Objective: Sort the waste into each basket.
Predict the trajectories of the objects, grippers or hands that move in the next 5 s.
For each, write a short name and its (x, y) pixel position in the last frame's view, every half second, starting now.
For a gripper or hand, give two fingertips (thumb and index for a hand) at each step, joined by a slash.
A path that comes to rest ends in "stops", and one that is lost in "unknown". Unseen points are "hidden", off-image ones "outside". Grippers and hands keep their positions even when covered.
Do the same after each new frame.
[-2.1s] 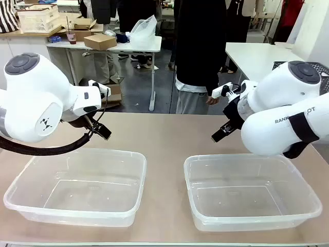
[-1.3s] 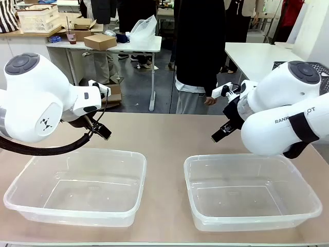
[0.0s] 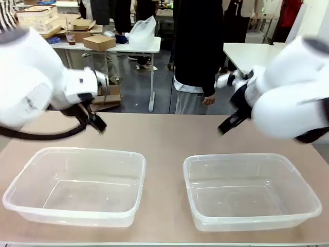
dark grey woven basket: hidden (301, 79) (301, 79) (301, 79) (300, 82) (295, 88) (272, 123) (272, 127) stops
crushed red can: hidden hidden (314, 77) (314, 77) (311, 80) (305, 84) (265, 120) (264, 126) (265, 126) (263, 124) hidden
crushed red can: hidden hidden (290, 82) (290, 82) (291, 84) (289, 86) (249, 107) (248, 110) (248, 110) hidden hidden
clear plastic bottle: hidden hidden hidden hidden hidden (315, 92) (283, 122) (281, 125) stops
hand on the left: (214, 100)/(208, 105) (214, 100)/(208, 104) (218, 97)/(213, 102) (212, 107)/(208, 112) (236, 96)/(235, 103) (273, 74)/(276, 82) (238, 97)/(239, 109) (225, 97)/(226, 110) (233, 103)/(231, 116) (268, 118)/(262, 129) (264, 116)/(263, 124)
hand on the right: outside outside outside (287, 61)/(293, 62) (294, 70)/(300, 65) (301, 73)/(310, 67) (287, 109)/(297, 105) (287, 106)/(298, 107) (286, 94)/(298, 105) outside (277, 119)/(284, 118)
robot's left gripper: (104, 133)/(85, 121) (91, 98)/(67, 81) (84, 78)/(69, 73) outside/(4, 46) outside/(6, 46) outside/(3, 47) outside/(4, 48) outside/(4, 49) outside outside outside
robot's right gripper: (237, 123)/(220, 134) (288, 91)/(262, 103) (304, 83)/(287, 77) outside outside outside outside outside (268, 86)/(262, 55) (184, 149)/(161, 137) (193, 138)/(170, 124)

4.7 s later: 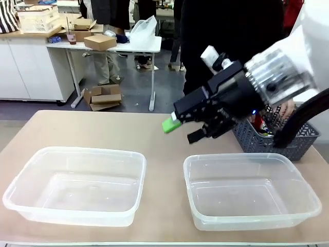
clear plastic tub: (77, 186) (77, 186) (77, 186) (77, 186) (77, 186) (77, 186) (77, 186) (76, 184) (76, 182) (74, 168) (70, 146)
hand on the left: (261, 113)/(256, 122) (265, 117)/(268, 125) outside outside (260, 113)/(254, 118) outside (253, 100)/(247, 110) (252, 98)/(244, 108) outside outside outside
hand on the right: (281, 114)/(286, 118) (274, 122)/(282, 119) outside outside (261, 113)/(268, 119) (252, 111)/(259, 120) outside outside outside outside outside
robot's left gripper: outside outside (50, 155)/(24, 158) (52, 171)/(25, 178) (51, 172)/(24, 178) (48, 175)/(21, 179) (45, 174)/(32, 175) (40, 177)/(36, 177) (39, 176)/(38, 177) (37, 173)/(36, 173) (13, 129)/(12, 129)
robot's right gripper: (188, 143)/(165, 130) (185, 153)/(157, 142) (171, 194)/(138, 190) (163, 184)/(132, 182) (161, 188)/(130, 188) (158, 194)/(127, 193) (147, 196)/(129, 197) (144, 197)/(132, 198) (139, 195)/(137, 195) (139, 190)/(138, 190) (143, 150)/(141, 150)

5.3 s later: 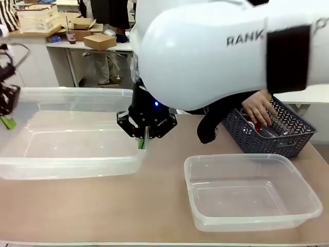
clear plastic tub: (68, 133) (73, 139) (145, 115) (164, 116) (162, 128) stops
crushed Pepsi can: hidden hidden hidden hidden hidden hidden hidden hidden (160, 114) (157, 129) (150, 136)
crushed red can: (253, 123) (256, 122) (258, 129) (257, 126) hidden hidden hidden hidden hidden hidden (215, 72)
clear plastic bottle: (278, 127) (263, 131) (267, 131) (267, 129) (266, 129) (265, 128) (264, 128) (264, 125) stops
hand on the left: (276, 114)/(271, 125) (254, 110)/(248, 114) (265, 117)/(266, 128) (266, 114)/(261, 122) outside outside (240, 85)/(238, 95) (234, 80)/(236, 89) (179, 97)/(174, 110) (210, 68)/(211, 80) (208, 63)/(220, 77)
hand on the right: (262, 98)/(269, 103) (263, 112)/(268, 117) (254, 102)/(258, 111) (266, 107)/(272, 118) (264, 111)/(271, 115) (263, 114)/(270, 115) outside outside outside outside outside
robot's left gripper: (12, 128)/(11, 128) (25, 136)/(24, 136) (94, 112)/(93, 113) (115, 109)/(114, 109) (113, 121)/(112, 121) stops
robot's right gripper: (143, 147)/(141, 147) (152, 146)/(150, 146) (212, 129)/(210, 129) (228, 133)/(226, 132) (225, 144)/(223, 143) stops

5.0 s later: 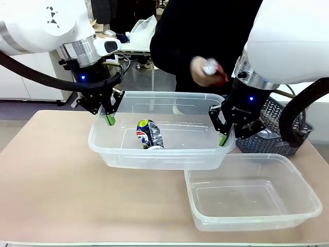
clear plastic tub: (162, 131) (162, 131) (162, 131) (162, 131) (162, 131) (162, 131) (162, 131) (160, 119) (159, 102) (160, 90) (160, 96)
crushed Pepsi can: (150, 136) (149, 139) (148, 142) (146, 144) (142, 144) (139, 144) (135, 145) (132, 132) (131, 114) (133, 102) (134, 107)
crushed red can: (215, 72) (172, 92) (171, 129) (176, 132) (179, 133) (181, 134) (184, 135) (182, 125) (179, 110) (178, 101) (178, 106)
crushed red can: hidden hidden hidden (187, 55) (179, 77) (168, 105) (158, 134) (154, 129) (154, 113) (155, 103) (156, 108)
hand on the left: (208, 63)/(220, 77) (181, 67)/(170, 82) (184, 76)/(170, 91) (179, 46)/(179, 60) (169, 49)/(172, 64) (158, 60)/(162, 78) (148, 70)/(151, 92) (135, 71)/(139, 96) (124, 61)/(129, 92) (124, 52)/(126, 86) (129, 64)/(127, 93)
hand on the right: outside outside outside outside outside outside (229, 70)/(212, 94) (220, 68)/(201, 96) (210, 66)/(191, 93) (205, 66)/(191, 88) (203, 66)/(193, 94)
robot's left gripper: (113, 124)/(112, 124) (113, 124)/(112, 124) (113, 124)/(112, 124) (113, 124)/(112, 124) (113, 124)/(112, 124) (113, 124)/(112, 124) (113, 124)/(112, 124) (113, 123)/(112, 123) (116, 88)/(115, 88) (120, 88)/(119, 88) (121, 92)/(120, 92)
robot's right gripper: (224, 145)/(222, 145) (224, 145)/(222, 145) (224, 145)/(222, 145) (224, 145)/(222, 145) (224, 145)/(222, 145) (224, 145)/(222, 145) (224, 145)/(222, 145) (223, 145)/(222, 145) (214, 109)/(212, 109) (208, 107)/(207, 106) (208, 108)/(207, 108)

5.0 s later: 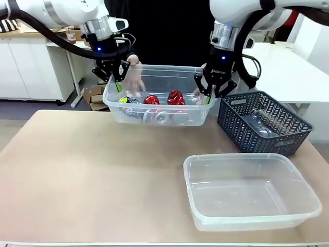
clear plastic tub: (160, 96) (160, 96) (160, 96) (160, 98) (161, 98) (161, 98) (160, 97) (158, 97) (152, 93) (147, 89) (122, 82)
crushed Pepsi can: (134, 107) (134, 108) (134, 109) (134, 111) (135, 112) (135, 112) (135, 111) (134, 111) (128, 106) (125, 99) (108, 79)
crushed red can: (178, 106) (178, 106) (178, 106) (178, 108) (178, 108) (178, 108) (177, 108) (176, 107) (170, 103) (161, 99) (121, 89)
crushed red can: (156, 108) (156, 109) (156, 109) (157, 111) (157, 111) (157, 111) (157, 110) (155, 109) (150, 105) (145, 99) (116, 84)
hand on the left: (129, 64)/(127, 93) (129, 64)/(127, 94) (129, 64)/(128, 94) (131, 65)/(129, 96) (132, 66)/(130, 97) (132, 65)/(130, 96) (132, 67)/(128, 96) (132, 70)/(123, 96) (122, 66)/(116, 91) (112, 65)/(112, 86) (94, 66)/(93, 78)
hand on the right: (203, 66)/(193, 94) (203, 66)/(193, 95) (203, 66)/(192, 96) (204, 69)/(193, 99) (204, 70)/(193, 99) (204, 69)/(193, 98) (202, 70)/(192, 97) (198, 71)/(190, 97) (192, 67)/(185, 92) (190, 68)/(183, 94) (170, 67)/(160, 91)
robot's left gripper: (121, 92)/(120, 92) (121, 92)/(120, 92) (125, 91)/(115, 92) (129, 91)/(116, 93) (131, 88)/(107, 90) (132, 89)/(108, 92) (134, 75)/(109, 78) (101, 68)/(88, 78) (75, 70)/(76, 88) (74, 67)/(75, 83) (72, 69)/(73, 86)
robot's right gripper: (208, 108)/(207, 108) (208, 108)/(207, 107) (213, 108)/(202, 106) (212, 107)/(198, 104) (219, 101)/(193, 95) (220, 101)/(194, 95) (228, 80)/(198, 73) (295, 62)/(273, 20) (293, 76)/(294, 32) (301, 73)/(300, 26) (302, 75)/(300, 28)

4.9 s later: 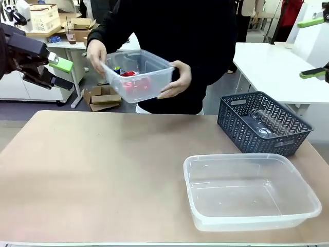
clear plastic tub: (137, 76) (62, 109) hidden (42, 124) stops
crushed Pepsi can: (118, 74) (67, 99) hidden hidden hidden hidden hidden hidden hidden hidden hidden
crushed red can: (137, 82) (60, 115) hidden hidden hidden hidden hidden hidden (40, 132) stops
crushed red can: (129, 79) (64, 107) hidden hidden hidden hidden hidden hidden hidden hidden hidden
clear plastic bottle: (264, 125) (264, 125) (264, 125) (264, 125) (265, 125) (266, 124) (267, 123) (270, 124) (268, 122) (271, 124) (270, 124)
hand on the left: (104, 61)/(102, 74) (55, 84)/(56, 95) outside outside outside outside (261, 110)/(259, 116) (249, 114)/(239, 116) (254, 118)/(246, 123) (251, 113)/(250, 126) (249, 113)/(250, 125)
hand on the right: (171, 64)/(160, 92) (163, 80)/(157, 91) (174, 89)/(176, 100) (191, 95)/(197, 101) (212, 99)/(219, 106) (234, 103)/(241, 113) (257, 107)/(264, 120) (251, 110)/(259, 118) (250, 109)/(269, 117) (252, 113)/(271, 119) (250, 112)/(269, 118)
robot's left gripper: (72, 69)/(73, 85) (75, 72)/(76, 88) (175, 113)/(152, 127) (208, 125)/(183, 139) (206, 174)/(179, 182) (209, 182)/(181, 190) (214, 182)/(187, 190) (214, 177)/(187, 186) (213, 177)/(186, 186) (203, 183)/(196, 185) (200, 184)/(193, 186)
robot's right gripper: (302, 75)/(300, 28) (299, 91)/(288, 51) outside outside outside outside/(307, 174) (309, 182)/(279, 176) (295, 176)/(268, 170) (299, 180)/(272, 173) (296, 181)/(292, 180) (308, 182)/(298, 181)

